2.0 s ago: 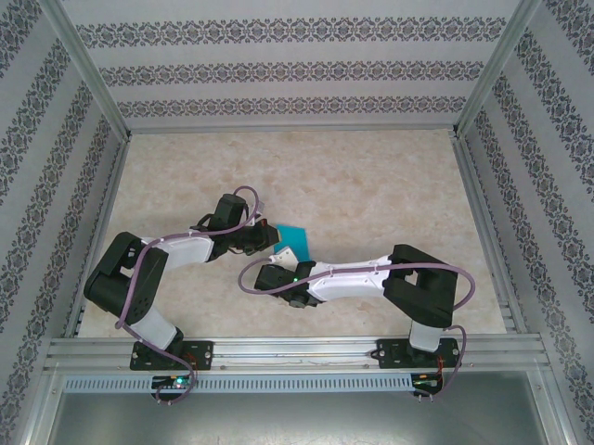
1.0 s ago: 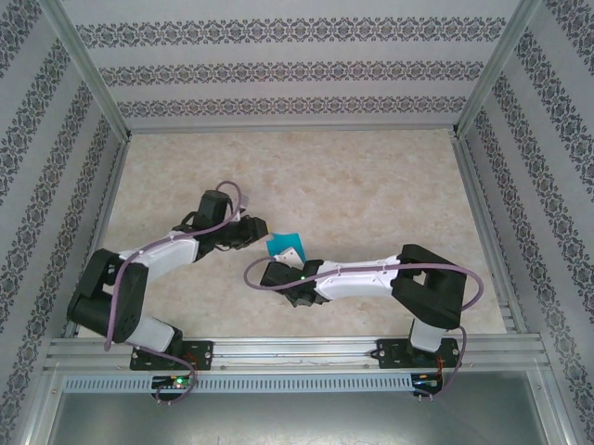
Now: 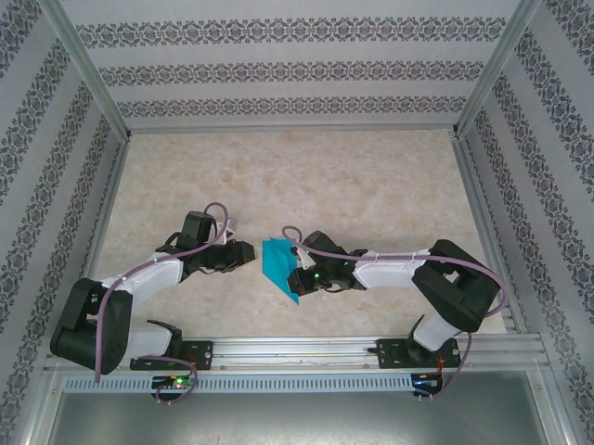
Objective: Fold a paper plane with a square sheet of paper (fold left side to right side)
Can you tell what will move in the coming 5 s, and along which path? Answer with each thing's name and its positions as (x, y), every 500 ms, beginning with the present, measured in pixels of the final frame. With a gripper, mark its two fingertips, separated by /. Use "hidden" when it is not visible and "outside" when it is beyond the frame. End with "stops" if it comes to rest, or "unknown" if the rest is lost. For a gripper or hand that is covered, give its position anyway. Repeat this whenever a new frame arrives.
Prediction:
robot's left gripper: (252, 259)/(257, 256) (266, 265)/(274, 262) (270, 265)/(280, 262) (270, 261)/(280, 257) (271, 259)/(281, 256) (271, 259)/(282, 256) (271, 259)/(282, 256) (271, 259)/(282, 256) (271, 259)/(282, 256) (271, 259)/(282, 256) (266, 258)/(277, 255)
robot's right gripper: (290, 286)/(290, 286) (286, 285)/(286, 285) (286, 286)/(286, 286) (285, 287)/(285, 287) (285, 286)/(286, 286) (287, 274)/(294, 274) (284, 273)/(289, 274) (289, 274)/(289, 274) stops

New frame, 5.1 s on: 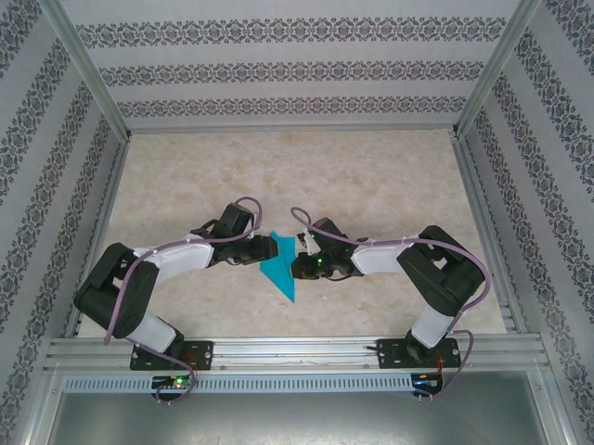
robot's left gripper: (264, 255)/(276, 253) (283, 257)/(285, 257) stops
robot's right gripper: (292, 274)/(292, 274) (292, 274)/(292, 274) (291, 274)/(291, 274) (291, 274)/(291, 274) (292, 272)/(292, 272) (297, 263)/(301, 264) (285, 286)/(285, 286) (286, 288)/(286, 288) (287, 291)/(287, 291) stops

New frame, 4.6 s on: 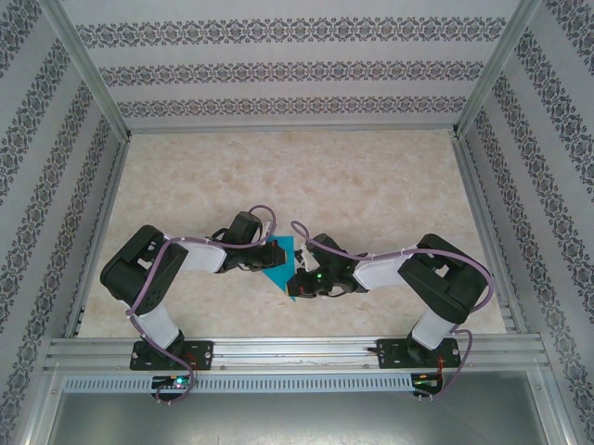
robot's right gripper: (287, 294)/(287, 294) (288, 296)/(288, 296) (295, 302)/(295, 302) (309, 279)/(309, 279) (311, 281)/(311, 281) (300, 280)/(300, 280) (288, 278)/(288, 278) (288, 282)/(288, 282) stops

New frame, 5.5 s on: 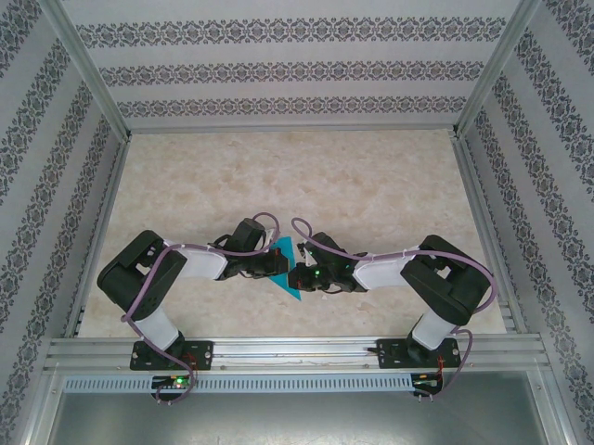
robot's left gripper: (289, 268)/(289, 268) (287, 263)/(288, 263) (284, 252)/(285, 252) (276, 238)/(276, 238) (266, 216)/(266, 216) (280, 248)/(280, 248) (291, 261)/(291, 261) stops

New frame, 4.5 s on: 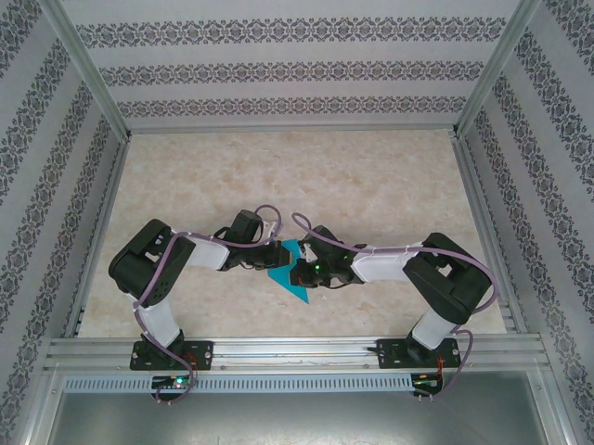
robot's left gripper: (291, 261)/(291, 261) (291, 260)/(291, 260) (291, 260)/(291, 260) (292, 259)/(292, 259) (292, 259)/(292, 259) (292, 258)/(292, 258) (292, 258)/(292, 258) (292, 258)/(292, 258) (293, 258)/(293, 258) (291, 246)/(295, 246) (258, 236)/(268, 237)
robot's right gripper: (291, 282)/(291, 282) (291, 286)/(291, 286) (295, 288)/(295, 288) (299, 291)/(299, 291) (304, 295)/(304, 295) (312, 300)/(312, 300) (296, 281)/(296, 281) (290, 277)/(290, 277) (297, 287)/(297, 287) (309, 271)/(319, 272) (298, 270)/(308, 269)

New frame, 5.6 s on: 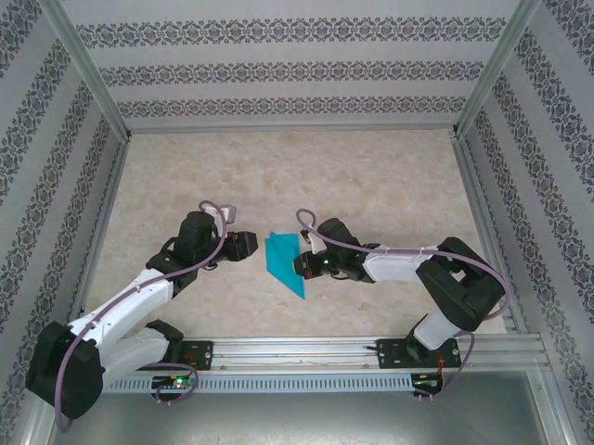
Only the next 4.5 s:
blue folded paper: (286, 260) (303, 225) (306, 210) (298, 214) (290, 208) (285, 204) (292, 210) (304, 211) (312, 217) (313, 219)
robot's left gripper: (246, 239)/(257, 239) (269, 219)/(275, 219) (298, 216)/(301, 219) (306, 218)/(307, 219) (301, 211)/(301, 211) (287, 206)/(287, 206) (292, 212)/(292, 212) (303, 211)/(303, 211) (311, 218)/(311, 218) (311, 221)/(312, 221)
robot's right gripper: (294, 267)/(294, 267) (320, 228)/(320, 228) (317, 228)/(317, 228) (313, 232)/(313, 232) (327, 229)/(333, 227) (342, 243)/(359, 246) (341, 250)/(358, 253) (325, 242)/(335, 241) (312, 243)/(319, 242) (317, 236)/(319, 236)

